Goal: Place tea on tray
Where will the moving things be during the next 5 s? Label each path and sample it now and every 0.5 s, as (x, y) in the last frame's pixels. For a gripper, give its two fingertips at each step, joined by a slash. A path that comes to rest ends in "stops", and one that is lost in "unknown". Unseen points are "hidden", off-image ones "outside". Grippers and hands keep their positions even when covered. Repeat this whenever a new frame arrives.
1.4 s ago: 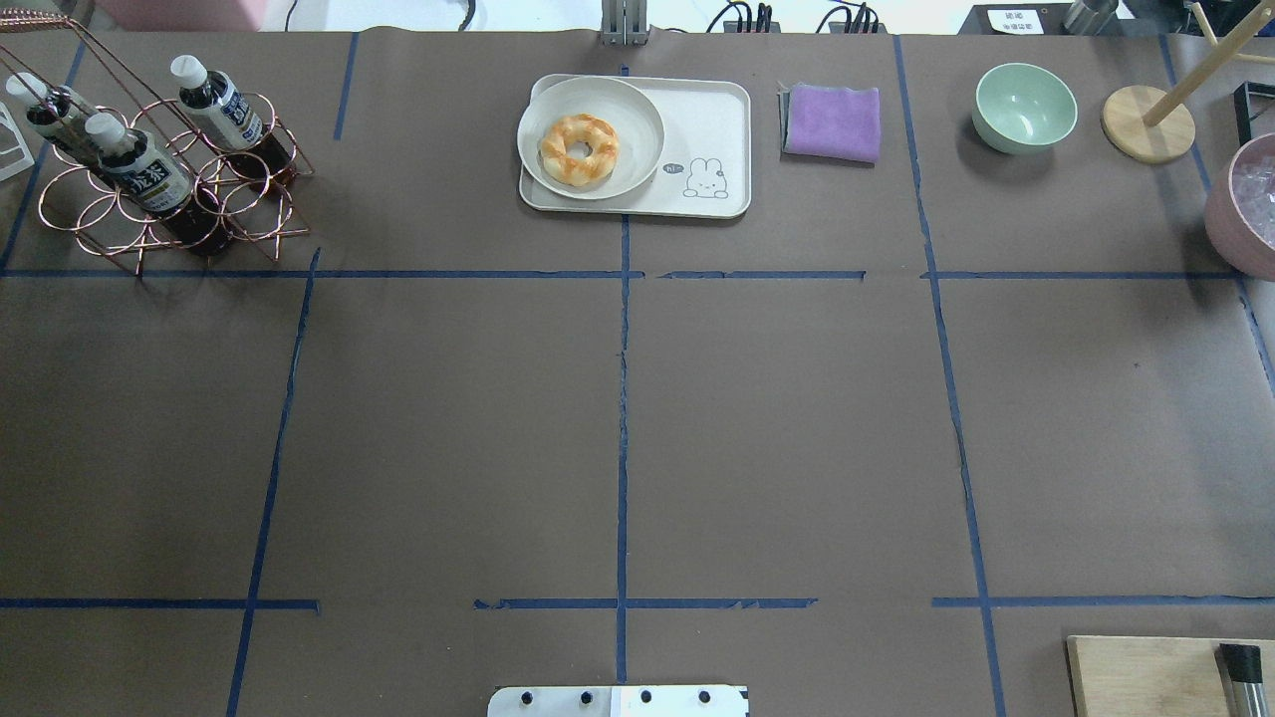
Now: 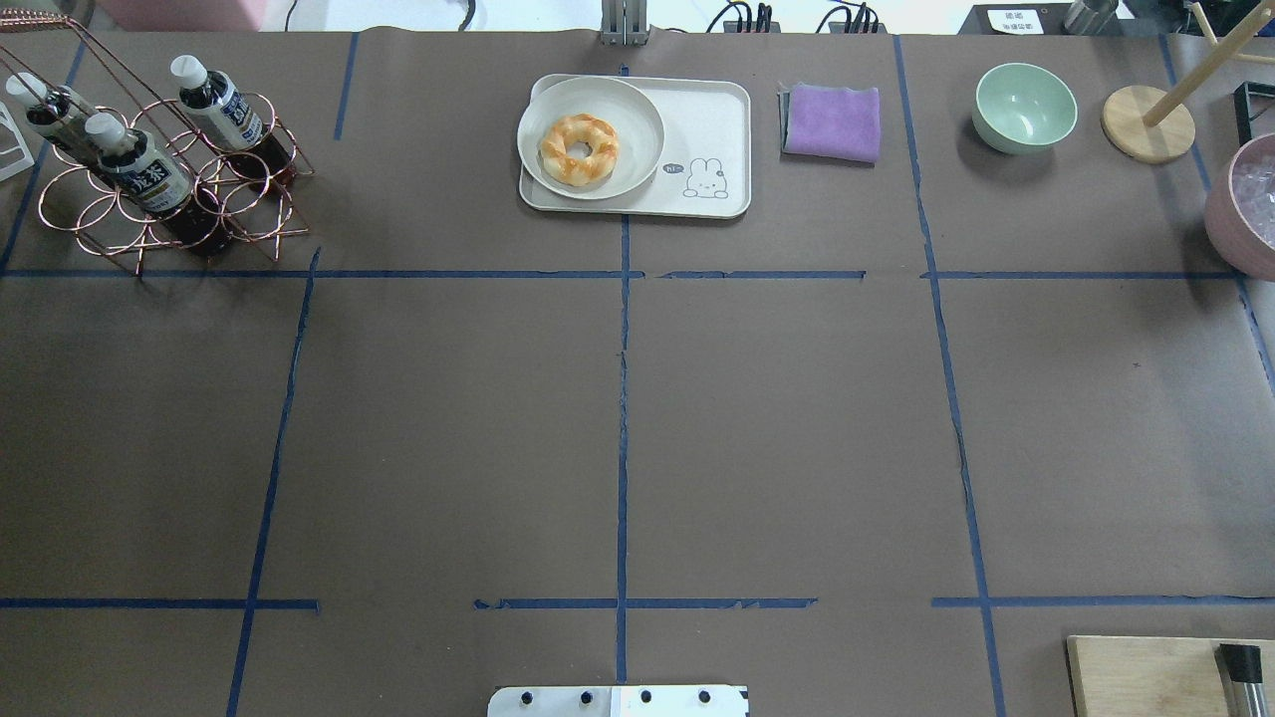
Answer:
robot's left gripper: outside outside/(38, 162) (5, 139)/(99, 133) (65, 124)/(152, 119) (77, 126)/(160, 125) (84, 127)/(159, 126) (93, 125)/(151, 124) (92, 124)/(155, 123) (90, 134)/(148, 134) stops

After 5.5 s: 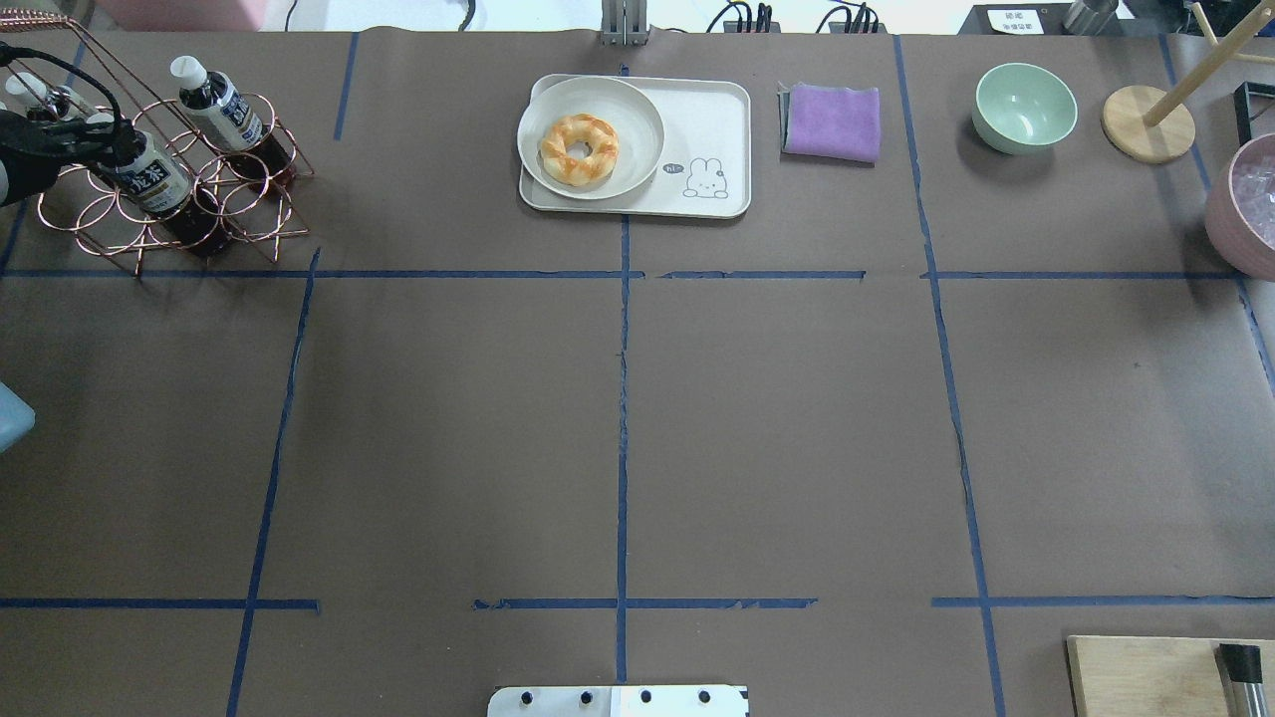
dark tea bottle with white cap: (161, 187) (159, 187) (156, 187) (154, 182) (152, 173) (132, 164) (104, 156) (52, 146) (87, 156) (229, 179) (423, 217)
robot's left gripper: (91, 129)/(135, 130) (86, 124)/(130, 125) (92, 124)/(126, 124) (95, 120)/(126, 120) (92, 106)/(123, 106) (65, 78)/(97, 78) (23, 68)/(56, 68) outside outside (145, 94)/(180, 96) (366, 147)/(402, 147)

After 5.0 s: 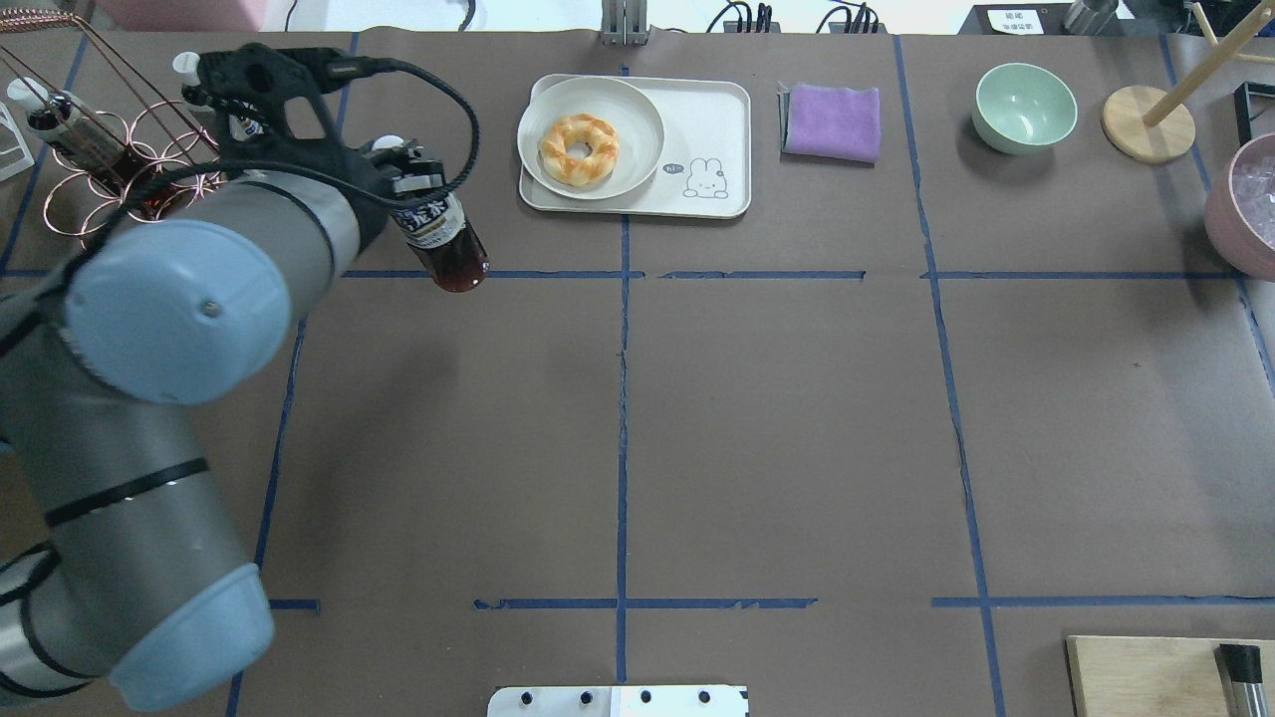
dark tea bottle with white cap: (434, 219) (560, 241) hidden hidden hidden hidden (612, 293) stops
robot's left gripper: (378, 151)/(414, 151) (538, 201)/(572, 198) (590, 235)/(622, 234) (598, 249)/(630, 248) (573, 246)/(662, 245) (472, 231)/(574, 238) (205, 241)/(304, 264) outside outside outside outside
robot's right gripper: outside outside outside outside outside outside outside outside (1258, 208)/outside (980, 197)/(1060, 197) (738, 204)/(829, 211)

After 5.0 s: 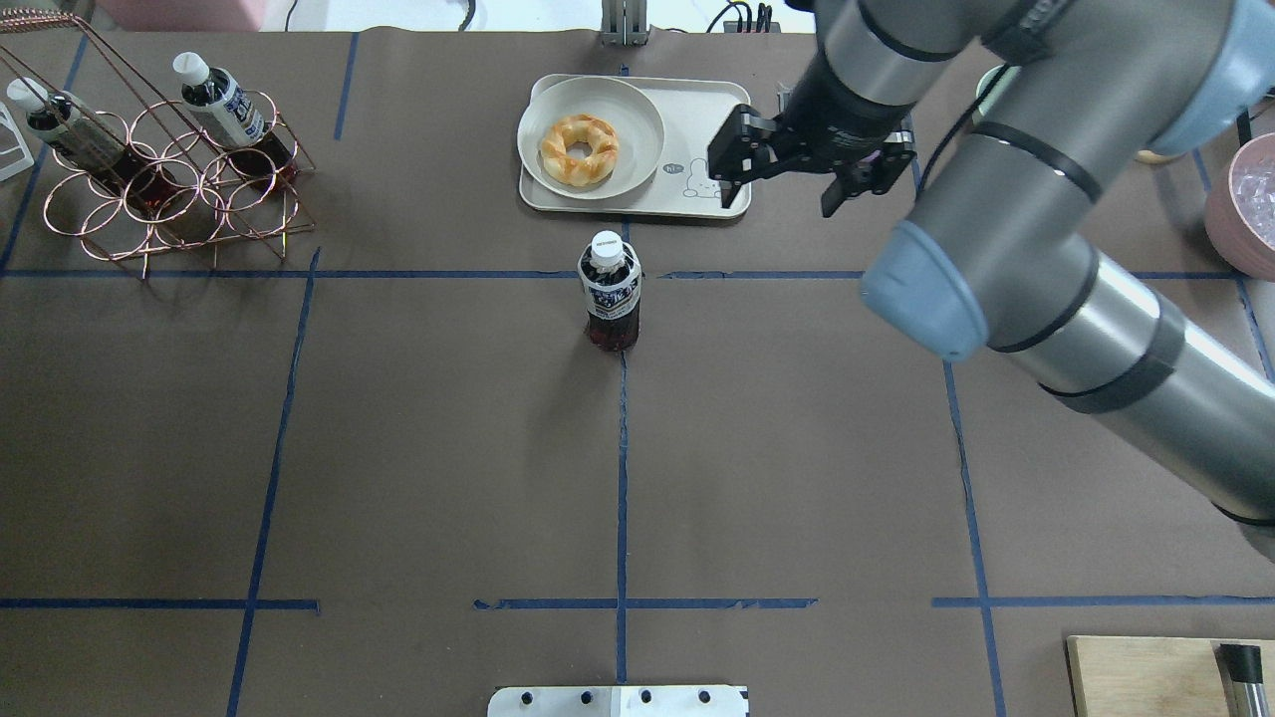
dark tea bottle with white cap: (612, 293) (612, 293) (612, 293) (612, 293) (612, 293) (611, 290) (610, 285) hidden (707, 125) stops
robot's right gripper: (724, 203)/(816, 210) (582, 201)/(673, 207) (572, 245)/(649, 244) (581, 252)/(632, 250) (586, 247)/(633, 245) (585, 257)/(627, 255) (586, 244)/(618, 242) (635, 152)/(667, 152) (694, 72)/(723, 72) (717, 74)/(746, 73) (706, 77)/(734, 77)

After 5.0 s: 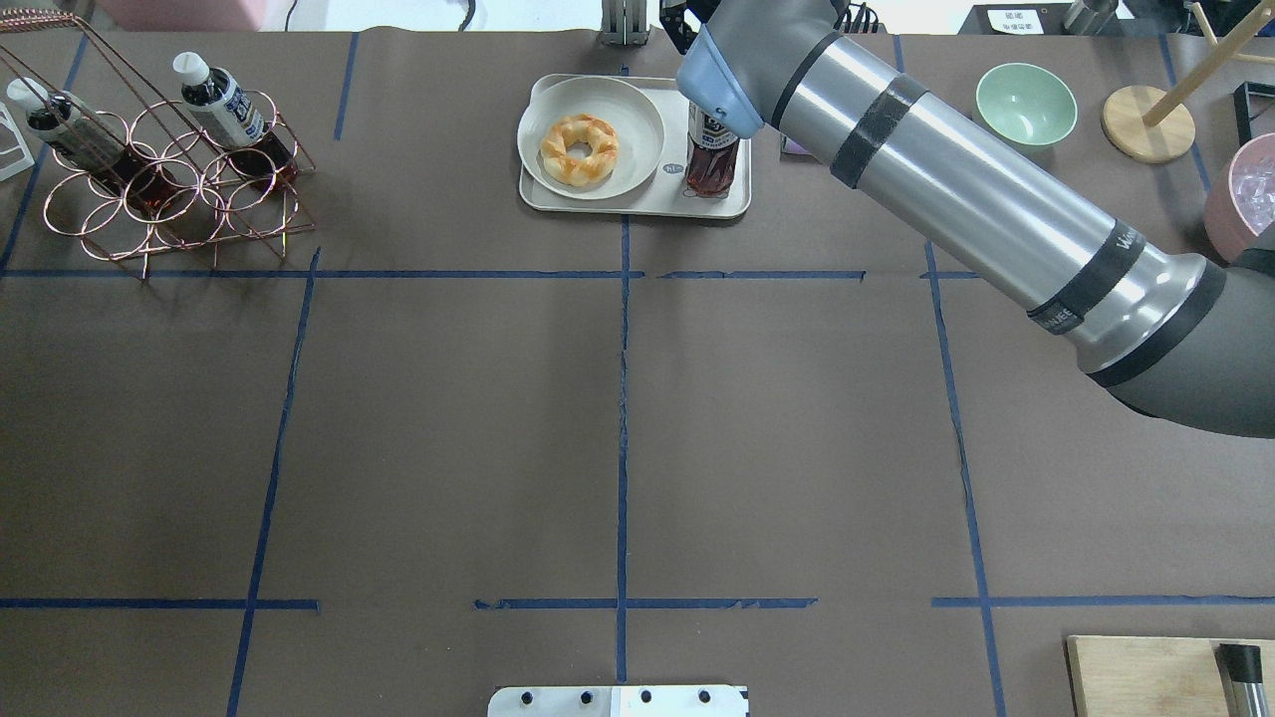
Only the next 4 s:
robot's right gripper: (705, 78)/(734, 77) (693, 83)/(737, 82) (695, 34)/(777, 37) (896, 52)/(983, 46) (1192, 169)/(1269, 151) outside outside stops

